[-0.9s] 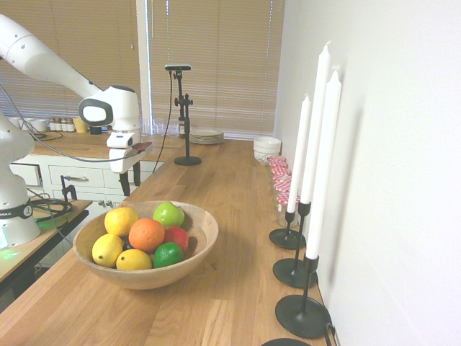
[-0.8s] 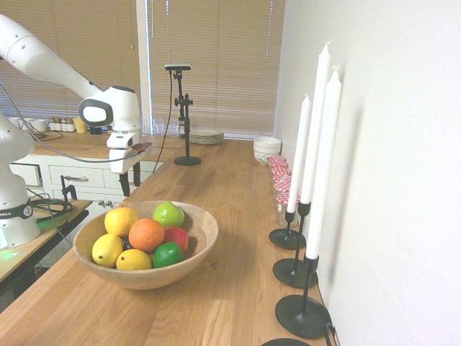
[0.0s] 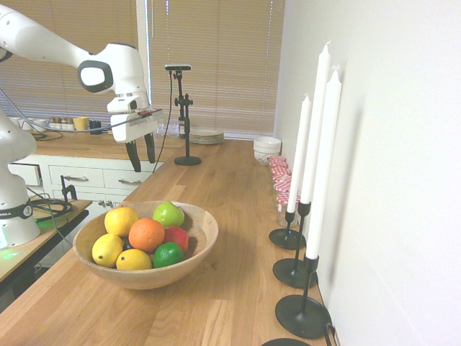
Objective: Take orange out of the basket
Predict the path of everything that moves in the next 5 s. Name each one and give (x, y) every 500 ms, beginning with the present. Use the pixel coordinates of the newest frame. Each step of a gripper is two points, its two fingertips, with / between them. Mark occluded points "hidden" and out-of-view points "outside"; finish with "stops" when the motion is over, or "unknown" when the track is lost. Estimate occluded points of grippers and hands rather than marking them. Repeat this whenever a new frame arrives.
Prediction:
orange: (147, 235) (147, 235) (147, 235) (147, 235) (147, 235) (146, 233) (146, 233) (168, 169) (193, 138) (190, 166) (188, 176)
robot gripper with black fingers: (138, 172)/(152, 163) (137, 184)/(157, 172) (136, 199)/(162, 183) (135, 231)/(163, 211) (139, 251)/(166, 231) (141, 251)/(165, 231) (143, 250)/(165, 231) (168, 181)/(183, 168) (197, 145)/(204, 138) (194, 173)/(200, 164) (191, 184)/(197, 175)

